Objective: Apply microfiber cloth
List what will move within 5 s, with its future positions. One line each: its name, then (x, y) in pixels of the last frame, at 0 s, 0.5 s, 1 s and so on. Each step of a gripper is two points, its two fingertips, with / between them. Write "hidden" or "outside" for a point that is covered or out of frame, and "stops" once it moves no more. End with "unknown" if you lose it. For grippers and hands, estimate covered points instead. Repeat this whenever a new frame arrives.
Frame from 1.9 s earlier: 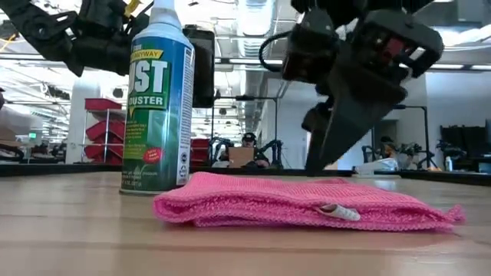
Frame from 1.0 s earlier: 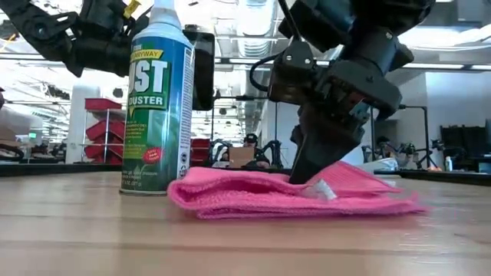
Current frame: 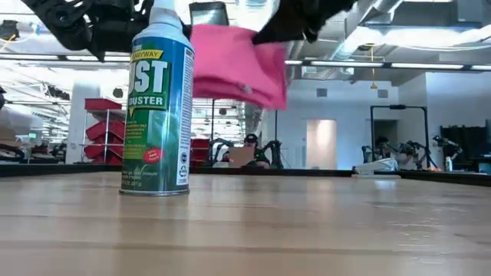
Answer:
pink microfiber cloth: (234, 66) (235, 46) (231, 39) (225, 41) (219, 42) (222, 31) (221, 56) (221, 34) (222, 38) (229, 77) (282, 115)
black smartphone: (210, 38) (220, 42) (223, 42) (223, 41) (222, 40) (224, 44) (223, 39) (222, 39) (224, 44) (221, 32) (213, 30)
left gripper: (210, 38)/(207, 41) (221, 42)/(218, 45) (224, 43)/(221, 46) (224, 42)/(221, 45) (223, 41)/(220, 44) (226, 44)/(222, 47) (225, 40)/(222, 43) (224, 40)/(221, 43) (226, 44)/(222, 47) (226, 33)/(222, 36) (217, 30)/(214, 33)
right gripper: (254, 43)/(252, 40) (248, 25)/(247, 22) (242, 20)/(241, 16) (235, 22)/(234, 18) (229, 25)/(228, 21) (230, 10)/(229, 6) (234, 50)/(232, 47) (232, 13)/(230, 9) (232, 20)/(231, 16) (243, 60)/(242, 56) (291, 90)/(290, 87)

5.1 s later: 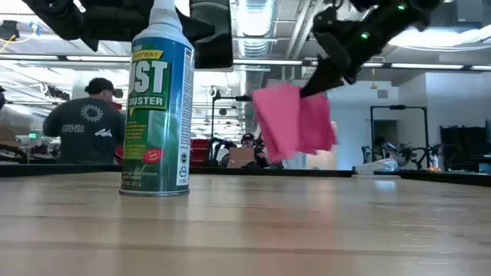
pink microfiber cloth: (293, 123) (311, 166) (274, 170) stops
black smartphone: (211, 30) (211, 32) (211, 33) (210, 38) (206, 54) (203, 47) (206, 42) (215, 29) (217, 20) (219, 19) (218, 16)
left gripper: (216, 30)/(213, 33) (215, 31)/(212, 34) (215, 32)/(212, 35) (213, 37)/(210, 40) (207, 51)/(204, 53) (202, 40)/(201, 46) (204, 37)/(206, 49) (213, 23)/(215, 36) (214, 14)/(218, 27) (215, 13)/(218, 25) (214, 10)/(217, 24)
right gripper: (301, 97)/(299, 93) (328, 155)/(326, 151) (302, 150)/(298, 145) (282, 129)/(280, 111) (265, 102)/(265, 77) (262, 74)/(266, 48) (257, 56)/(265, 30) (241, 43)/(249, 17) (237, 37)/(245, 10) (224, 31)/(231, 12) (211, 31)/(218, 11)

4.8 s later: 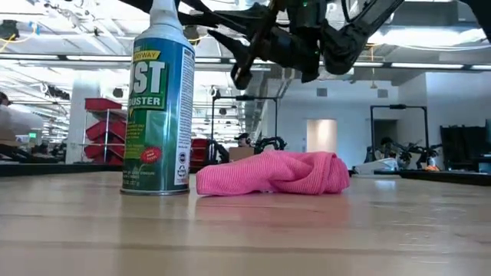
black smartphone: (219, 19) (216, 11) (214, 15) (212, 21) (216, 13) (233, 35) (254, 49) (257, 64) (243, 71) (230, 69) (216, 67)
left gripper: (215, 13)/(218, 27) (213, 5)/(216, 20) (209, 2)/(210, 20) (206, 0)/(203, 22) (193, 0)/(192, 4) (181, 0)/(184, 1) outside outside outside outside (152, 3)/(178, 8)
right gripper: (207, 31)/(214, 12) (216, 30)/(225, 10) (219, 26)/(224, 13) (221, 21)/(220, 17) (225, 15)/(225, 12) (242, 37)/(241, 33) (259, 51)/(258, 47) (259, 69)/(258, 65) (247, 76)/(247, 72) (235, 73)/(235, 69) (222, 70)/(222, 67)

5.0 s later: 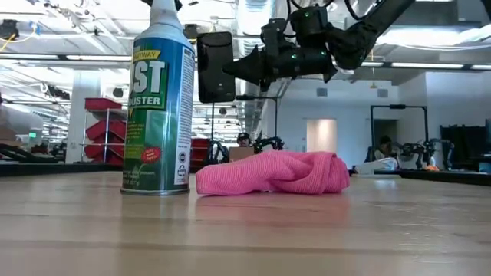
black smartphone: (216, 67) (218, 70) (218, 72) (218, 69) (215, 65) (205, 62) (203, 63) (204, 66) (204, 67) stops
left gripper: (152, 3)/(178, 8) (151, 2)/(174, 3) (151, 2)/(171, 0) (151, 4)/(173, 2) (151, 7)/(174, 4) (151, 9)/(171, 3) (152, 13)/(175, 6) (153, 15)/(178, 7) (152, 11)/(177, 5) (152, 8)/(175, 3) outside
right gripper: (222, 70)/(222, 67) (224, 73)/(224, 70) (225, 75)/(225, 72) (225, 72)/(225, 69) (222, 70)/(222, 66) (211, 65)/(211, 61) (210, 66)/(210, 62) (212, 69)/(212, 65) (213, 69)/(213, 66) stops

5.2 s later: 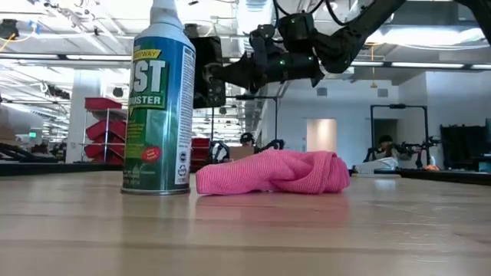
black smartphone: (206, 72) (206, 72) (206, 72) (201, 82) stops
left gripper: outside (151, 4)/(174, 0) (151, 8)/(176, 2) (152, 10)/(176, 3) (152, 10)/(178, 7) (152, 8)/(180, 11) stops
right gripper: (212, 74)/(212, 71) (212, 74)/(212, 70) (212, 74)/(212, 71) (207, 85)/(207, 81) (205, 88)/(205, 85) (205, 89)/(205, 85) (204, 88)/(204, 85) (203, 87)/(203, 83) stops

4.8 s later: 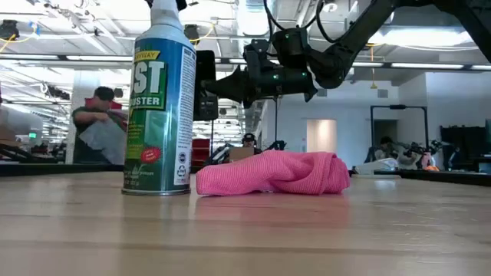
left gripper: (153, 8)/(180, 10) (147, 2)/(178, 16) (150, 6)/(175, 11) (153, 10)/(172, 6) (151, 17)/(167, 7) (149, 24)/(162, 8) (151, 24)/(164, 10) (155, 19)/(171, 11) (159, 14)/(178, 13) (160, 10)/(180, 12) (160, 7)/(181, 15)
right gripper: (202, 86)/(202, 82) (203, 83)/(203, 79) (205, 87)/(205, 83) (207, 91)/(207, 87) (208, 91)/(208, 87) (208, 89)/(208, 86) (210, 90)/(210, 86) (212, 92)/(212, 88) stops

